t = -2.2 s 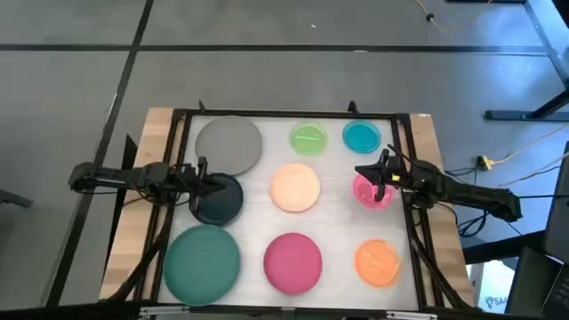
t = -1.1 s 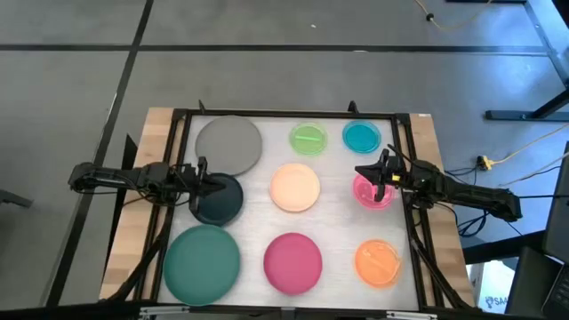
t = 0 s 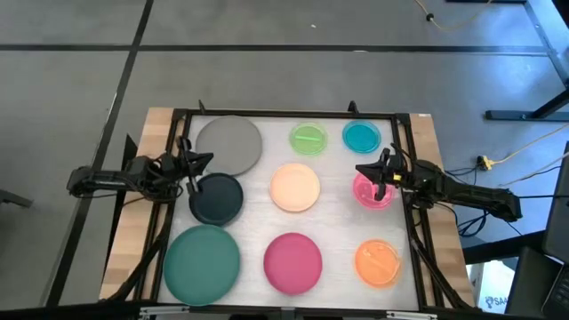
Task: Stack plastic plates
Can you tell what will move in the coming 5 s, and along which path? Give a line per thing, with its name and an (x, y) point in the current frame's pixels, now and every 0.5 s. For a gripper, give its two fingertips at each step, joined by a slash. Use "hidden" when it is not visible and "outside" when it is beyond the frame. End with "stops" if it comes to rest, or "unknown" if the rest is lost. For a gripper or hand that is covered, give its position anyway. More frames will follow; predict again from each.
robot's left gripper: (214, 154)/(214, 155) (221, 156)/(221, 156) (220, 151)/(221, 155) (219, 148)/(222, 156) (219, 150)/(222, 156) (220, 151)/(223, 157) (213, 143)/(216, 150) (209, 140)/(212, 146) (211, 141)/(213, 148) stops
robot's right gripper: (356, 167)/(356, 167) (354, 157)/(354, 157) (329, 152)/(329, 152) (298, 154)/(298, 154) (267, 149)/(267, 148) (252, 159)/(254, 152) (251, 163)/(254, 153) (247, 167)/(249, 158) (245, 192)/(244, 182) (238, 225)/(239, 215) (235, 235)/(236, 224)

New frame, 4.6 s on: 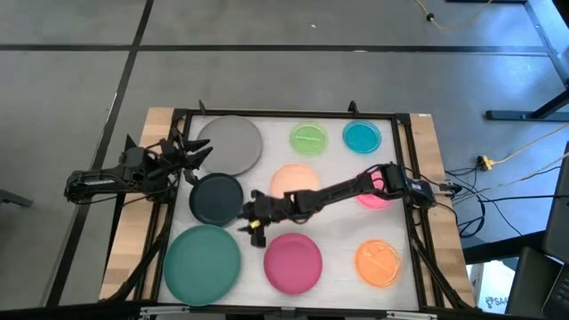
large teal plate: (202, 265) (202, 265) (202, 265) (205, 264) (224, 272) (227, 271) (229, 270) (233, 249) (231, 208) (225, 170) (227, 123)
robot's left gripper: (211, 141)/(213, 147) (214, 144)/(216, 150) (219, 146)/(221, 152) (220, 150)/(222, 155) (221, 152)/(223, 158) (221, 152)/(223, 157) (222, 153)/(223, 159) (218, 147)/(220, 154) stops
robot's right gripper: (238, 232)/(238, 221) (233, 237)/(235, 226) (227, 242)/(229, 231) (234, 237)/(238, 227) (236, 240)/(239, 230) (236, 232)/(237, 231) (230, 229)/(230, 229) (233, 209)/(233, 209) (237, 170)/(237, 170) (239, 133)/(239, 133) (252, 104)/(252, 104)

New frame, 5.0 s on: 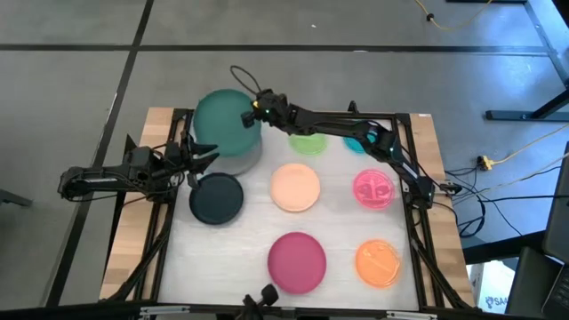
large teal plate: (227, 123) (227, 137) stops
dark navy plate: (216, 199) (216, 199) (216, 199) (216, 200) (216, 200) (216, 200) (216, 200) (216, 200) (216, 200) (217, 198) (233, 197)
robot's left gripper: (218, 147)/(220, 154) (218, 147)/(220, 154) (218, 147)/(220, 154) (219, 149)/(221, 156) (231, 167)/(231, 174) (233, 180)/(233, 187) (233, 180)/(233, 188) (241, 186)/(241, 193) (236, 213)/(236, 220) (232, 217)/(233, 224) (236, 223)/(236, 223)
robot's right gripper: (252, 104)/(252, 104) (251, 117)/(251, 117) (250, 119)/(252, 118) (247, 124)/(251, 121) (242, 148)/(245, 141) (248, 165)/(249, 158) (272, 180)/(273, 172) (296, 201)/(296, 193) (300, 217)/(299, 209) (299, 212)/(299, 204) (298, 212)/(298, 204)

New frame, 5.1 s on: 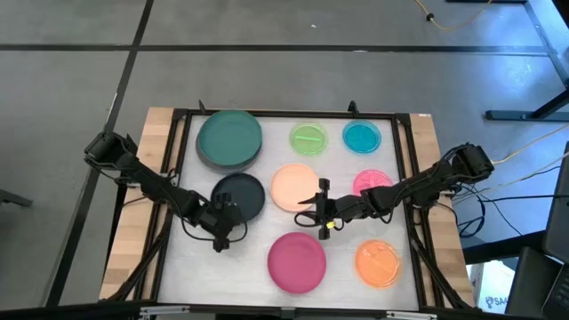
dark navy plate: (237, 197) (233, 173) (228, 149) (225, 135) stops
magenta plate: (297, 262) (297, 262) (297, 262) (297, 262) (297, 262) (297, 262) (297, 262) (297, 262) (292, 265) (279, 240) (263, 198)
robot's left gripper: (238, 223)/(238, 224) (239, 208)/(239, 208) (234, 169)/(234, 169) (236, 156)/(237, 156) (235, 155)/(237, 159) (264, 188)/(265, 195) (277, 224)/(278, 231) (285, 229)/(286, 236) (284, 234)/(284, 238) (280, 225)/(280, 226) (250, 184)/(250, 185)
robot's right gripper: (298, 212)/(298, 204) (297, 210)/(298, 202) (297, 210)/(298, 202) (297, 210)/(298, 202) (297, 210)/(298, 202) (297, 210)/(298, 202) (296, 210)/(297, 201) (296, 211)/(297, 203) (295, 211)/(295, 203) (295, 208)/(296, 200) (296, 200)/(298, 193)

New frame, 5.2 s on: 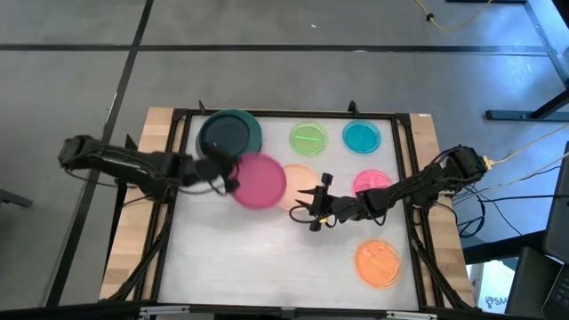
magenta plate: (257, 180) (235, 144) (226, 131) (227, 136) (228, 140) stops
peach plate: (295, 188) (295, 188) (295, 188) (295, 188) (295, 188) (295, 188) (295, 188) (295, 188) (291, 187) (282, 186) (270, 178)
robot's left gripper: (241, 158)/(241, 159) (209, 115)/(210, 116) (206, 121)/(207, 122) (206, 119)/(213, 124) (247, 158)/(249, 165) (270, 193)/(270, 201) (280, 205)/(280, 213) (284, 207)/(283, 215) (281, 206)/(280, 213) (280, 209)/(280, 210) (272, 201)/(272, 202)

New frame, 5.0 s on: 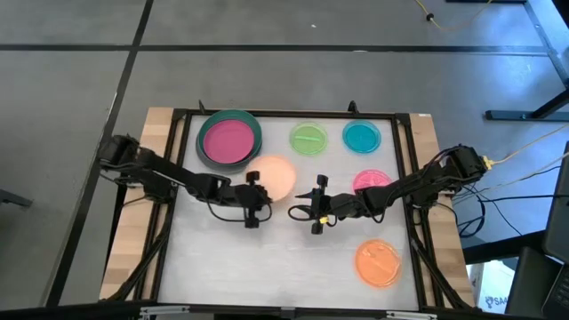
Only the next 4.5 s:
peach plate: (270, 178) (235, 149) (226, 138) stops
robot's left gripper: (272, 201)/(272, 202) (246, 165)/(246, 166) (237, 149)/(237, 150) (241, 156)/(244, 161) (253, 177)/(254, 184) (252, 193)/(252, 200) stops
robot's right gripper: (294, 205)/(295, 197) (294, 205)/(295, 197) (293, 204)/(295, 197) (293, 203)/(295, 195) (294, 202)/(295, 195) (296, 174)/(299, 167) (303, 153)/(307, 147) (306, 157)/(309, 150) stops

